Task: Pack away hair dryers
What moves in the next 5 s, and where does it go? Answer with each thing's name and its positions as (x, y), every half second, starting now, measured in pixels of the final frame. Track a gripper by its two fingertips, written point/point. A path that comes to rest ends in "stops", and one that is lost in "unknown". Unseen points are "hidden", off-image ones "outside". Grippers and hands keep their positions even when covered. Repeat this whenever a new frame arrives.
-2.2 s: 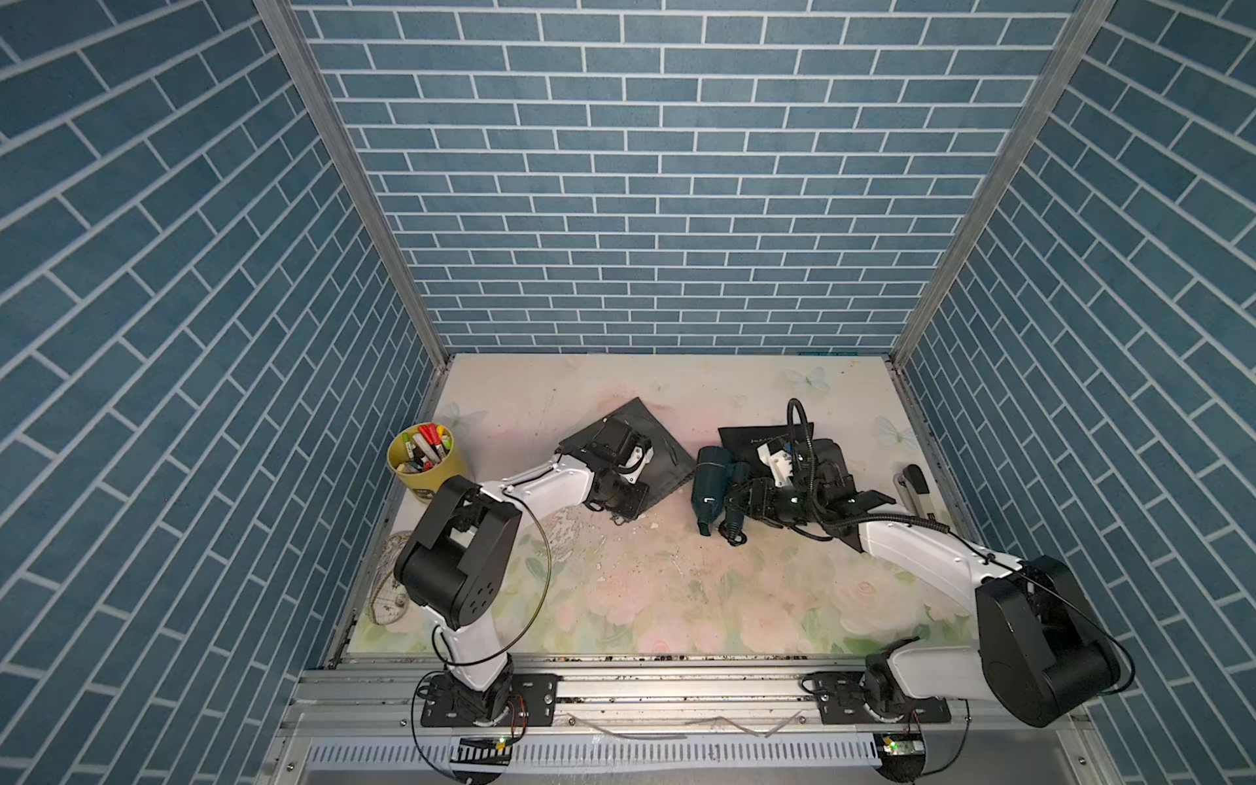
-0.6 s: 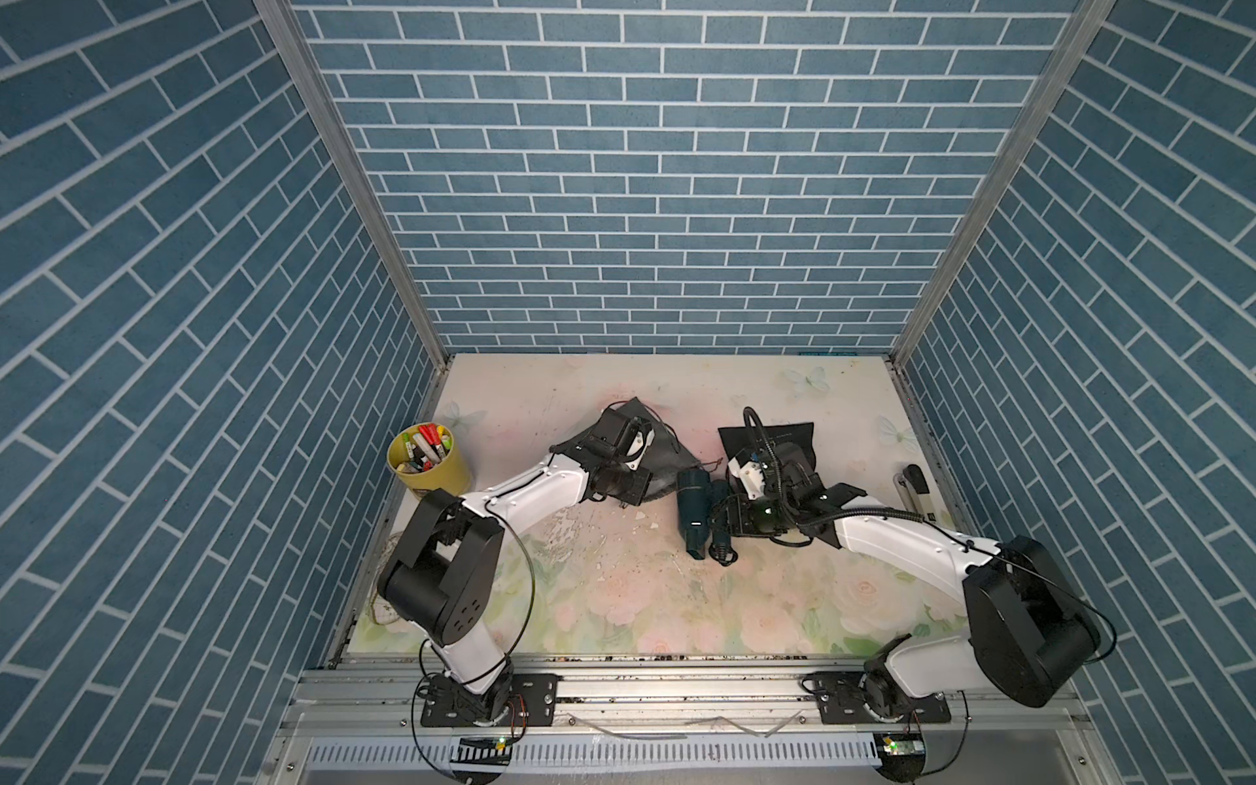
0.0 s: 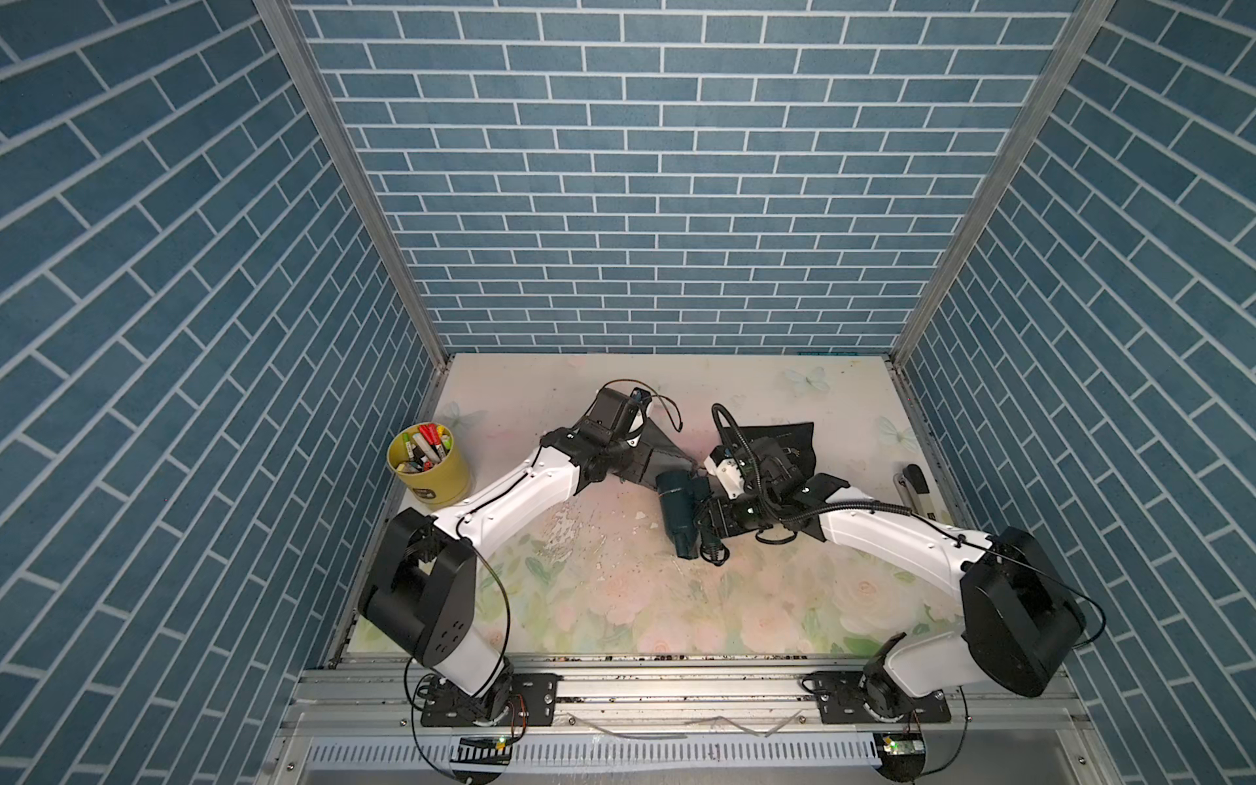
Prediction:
dark teal hair dryer: (685, 512) (679, 502) (677, 498) (675, 493) (683, 483) (687, 475) (687, 467) (685, 463) (683, 461) (671, 461) (663, 465)
grey drawstring bag: (636, 449) (630, 447) (636, 440) (648, 442) (653, 442) (659, 434) (658, 430) (657, 431) (657, 432) (653, 440) (648, 449)
robot's left gripper: (637, 454)/(638, 454) (660, 450)/(661, 450) (678, 445)/(679, 446) (679, 459)/(680, 460) (677, 465)/(678, 466) (671, 481)/(672, 482) (673, 484)/(673, 484) (684, 486)/(685, 486) (689, 483)/(689, 483) (670, 471)/(671, 471) (659, 474)/(660, 475)
robot's right gripper: (696, 522)/(712, 519) (686, 512)/(701, 507) (683, 507)/(698, 502) (680, 496)/(695, 492) (689, 486)/(702, 486) (695, 473)/(706, 476) (694, 456)/(704, 461) (693, 446)/(702, 453) (681, 445)/(691, 451) (663, 451)/(675, 457) (654, 460)/(666, 466)

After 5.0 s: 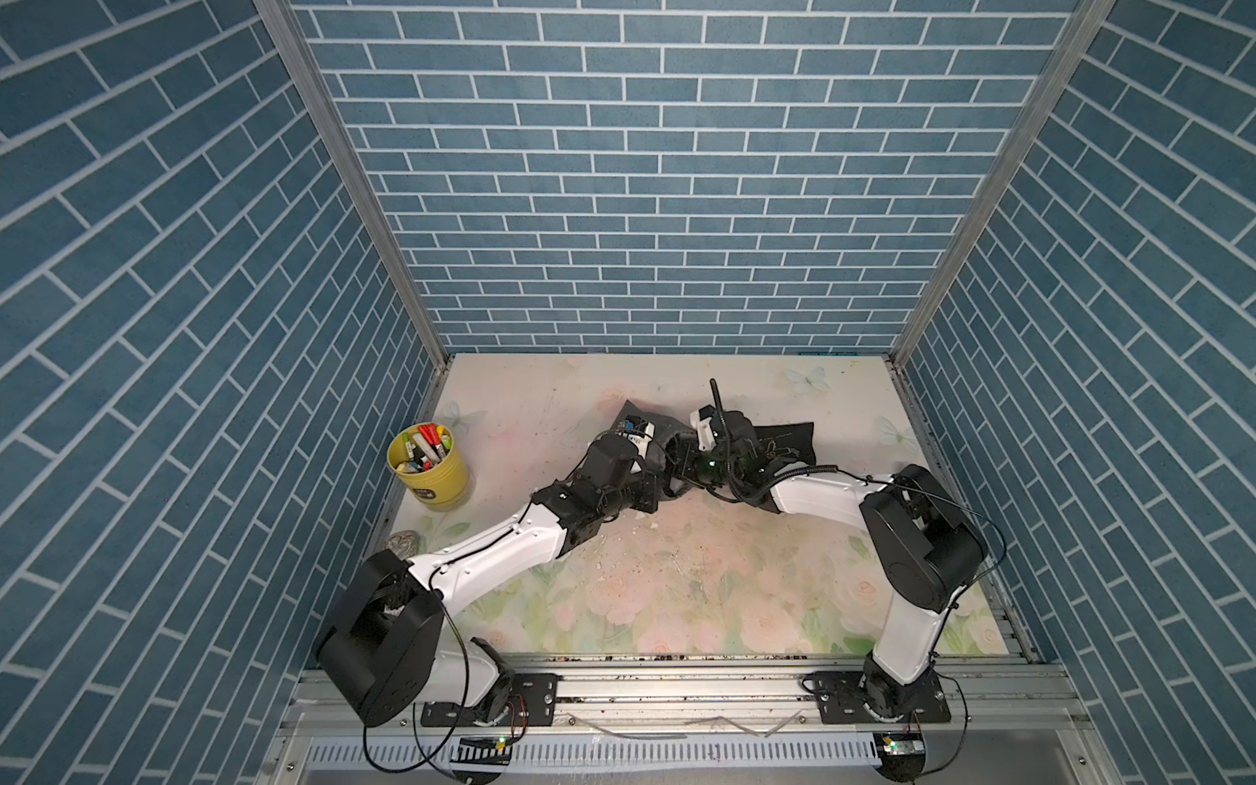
robot's right gripper: (654, 460)/(666, 466) (656, 468)/(669, 474) (659, 474)/(673, 481) (660, 467)/(680, 476) (704, 460)/(721, 472) (712, 461)/(727, 480) (710, 451)/(720, 475) (703, 464)/(715, 488) (697, 475)/(708, 499) (693, 476)/(702, 497) (696, 483)/(697, 486)

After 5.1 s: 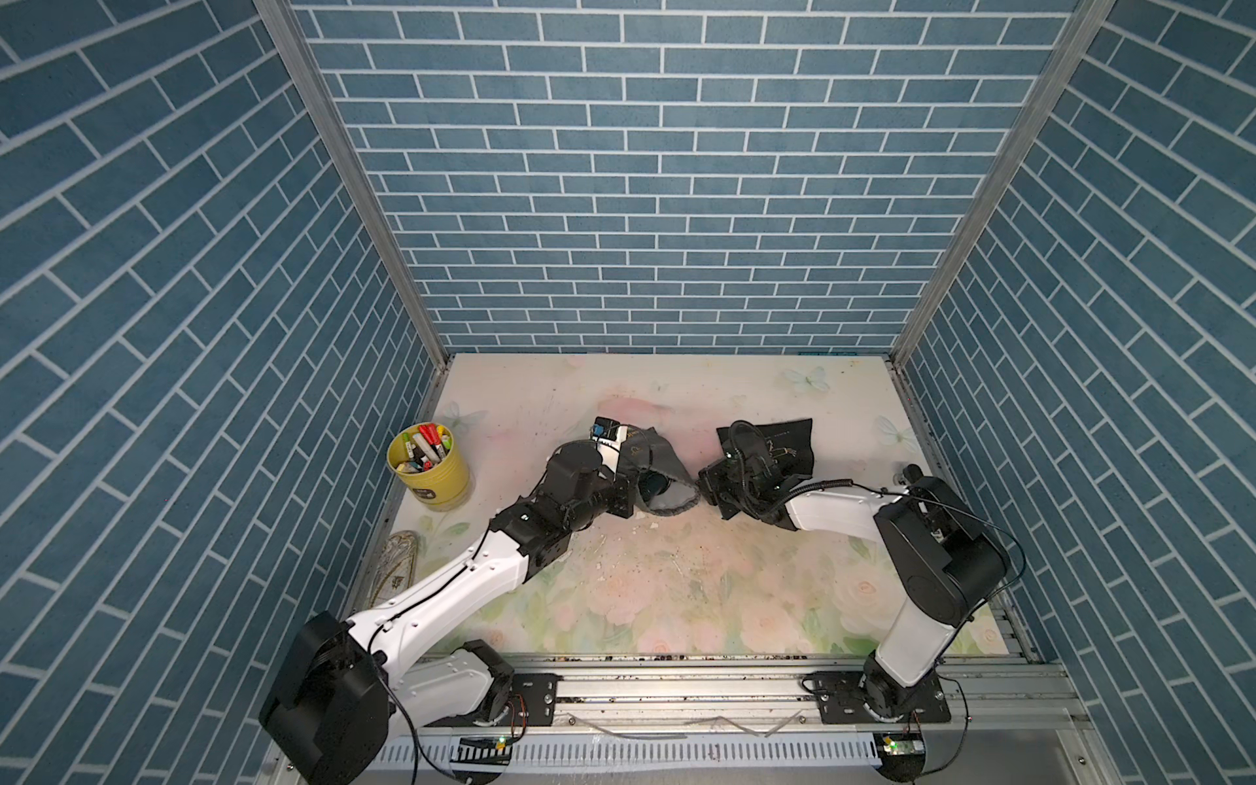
robot's left gripper: (638, 471)/(639, 471) (630, 476)/(631, 477) (631, 487)/(631, 487) (625, 489)/(639, 493) (629, 526)/(647, 533) (641, 533)/(658, 540) (653, 535)/(658, 538) (644, 527)/(645, 528) (606, 517)/(607, 517) (572, 495)/(574, 495) (551, 487)/(553, 486)
robot's right gripper: (696, 484)/(696, 485) (701, 477)/(701, 477) (700, 445)/(700, 445) (705, 421)/(706, 421) (703, 421)/(703, 421) (703, 421)/(703, 421) (703, 420)/(703, 420) (724, 409)/(724, 409) (760, 423)/(760, 423) (781, 440)/(781, 440) (801, 455)/(801, 456)

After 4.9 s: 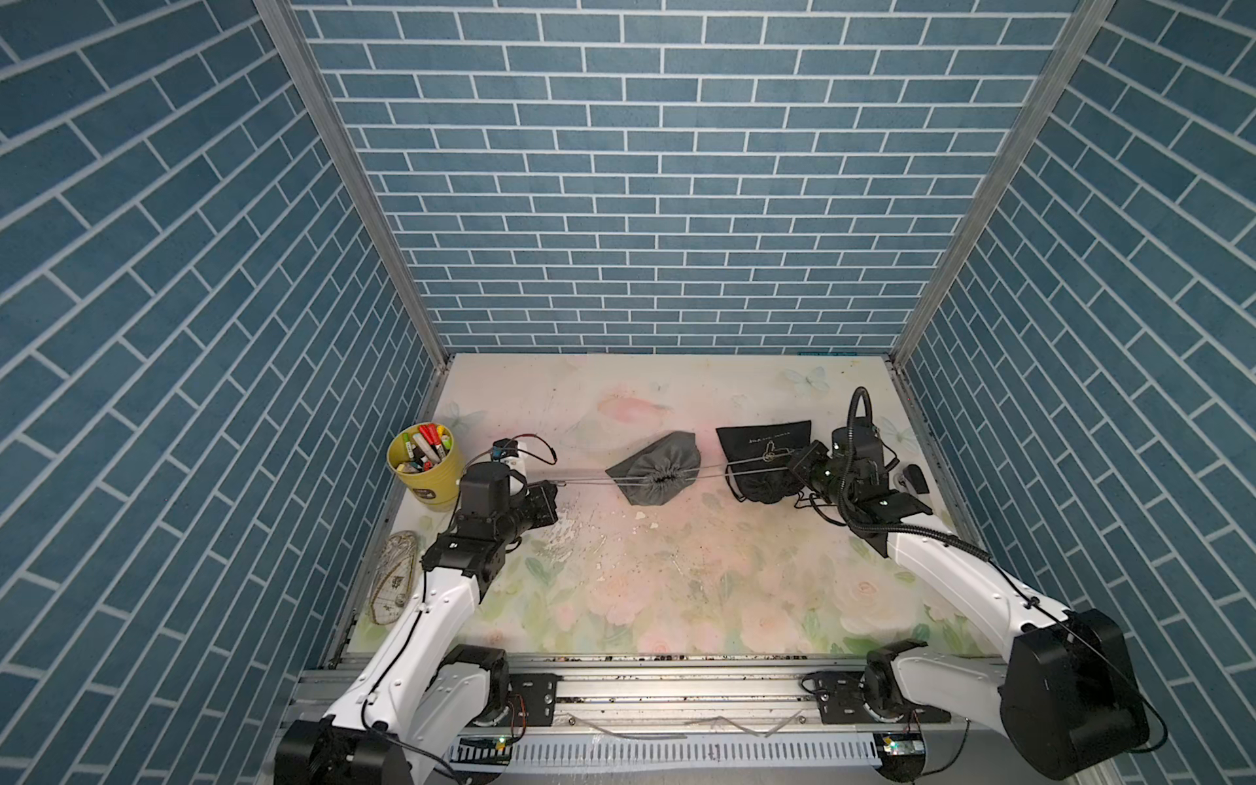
robot's left gripper: (553, 488)/(555, 488) (549, 480)/(550, 480) (551, 471)/(552, 470) (592, 456)/(593, 456) (603, 472)/(614, 474) (567, 463)/(617, 473) (555, 467)/(606, 481) (610, 522)/(647, 536) (608, 478)/(646, 486) (543, 453)/(591, 449) (482, 464)/(534, 453)
robot's right gripper: (797, 453)/(797, 453) (808, 463)/(809, 463) (804, 462)/(805, 462) (754, 427)/(754, 427) (730, 435)/(732, 436) (737, 428)/(768, 431) (809, 444)/(850, 447) (822, 443)/(861, 449) (735, 437)/(765, 432) (776, 437)/(813, 432) (839, 470)/(878, 474)

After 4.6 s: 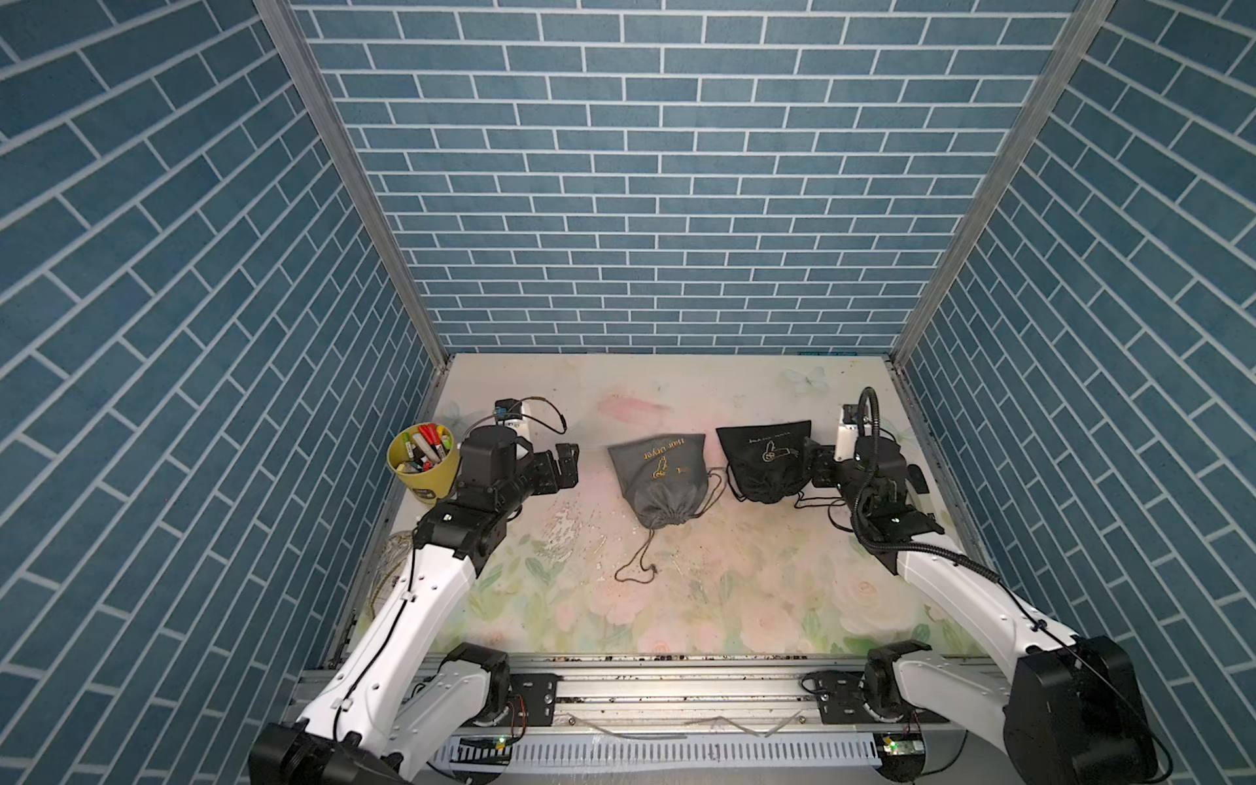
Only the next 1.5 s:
robot's left gripper: (527, 454)/(577, 448) (476, 467)/(529, 456) stops
robot's right gripper: (805, 442)/(844, 441) (840, 469)/(878, 474) stops

